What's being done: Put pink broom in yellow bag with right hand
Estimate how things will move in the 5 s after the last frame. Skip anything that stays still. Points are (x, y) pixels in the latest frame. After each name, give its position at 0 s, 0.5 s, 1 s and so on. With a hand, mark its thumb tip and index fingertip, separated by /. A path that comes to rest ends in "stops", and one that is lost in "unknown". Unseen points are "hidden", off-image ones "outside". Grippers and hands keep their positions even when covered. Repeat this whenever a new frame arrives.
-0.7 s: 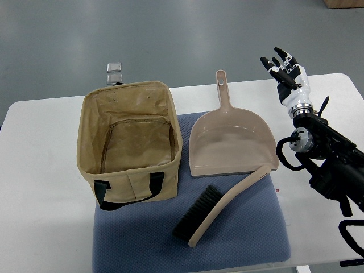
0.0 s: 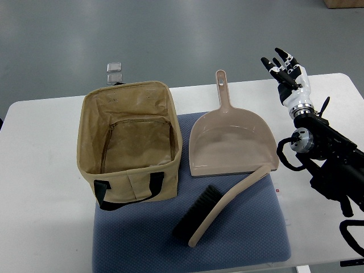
white and black five-fingered robot hand: (270, 71)/(262, 58) (266, 73)/(256, 61) (259, 84)/(249, 70) (247, 129)/(235, 107) (254, 173)/(231, 162) (250, 184)/(228, 172) (246, 194)/(225, 182) (246, 198)/(225, 186) (245, 196)/(226, 186) (242, 192)/(227, 185) (239, 187)/(227, 184)

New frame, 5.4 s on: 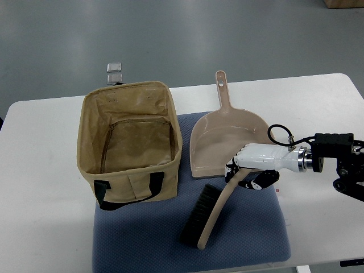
pink hand broom with black bristles: (217, 204) (221, 188) (227, 167) (235, 118) (217, 63) (153, 83) (131, 132) (136, 140) stops
white and black five-fingered robot hand: (239, 184)/(227, 182) (244, 167)/(234, 165) (253, 147)/(243, 143) (265, 99)/(254, 94) (248, 41)/(236, 37) (179, 61)/(168, 58) (153, 107)/(142, 104) (165, 98)/(152, 86) (207, 56)/(200, 37) (266, 55)/(257, 43) (280, 53)/(271, 40)

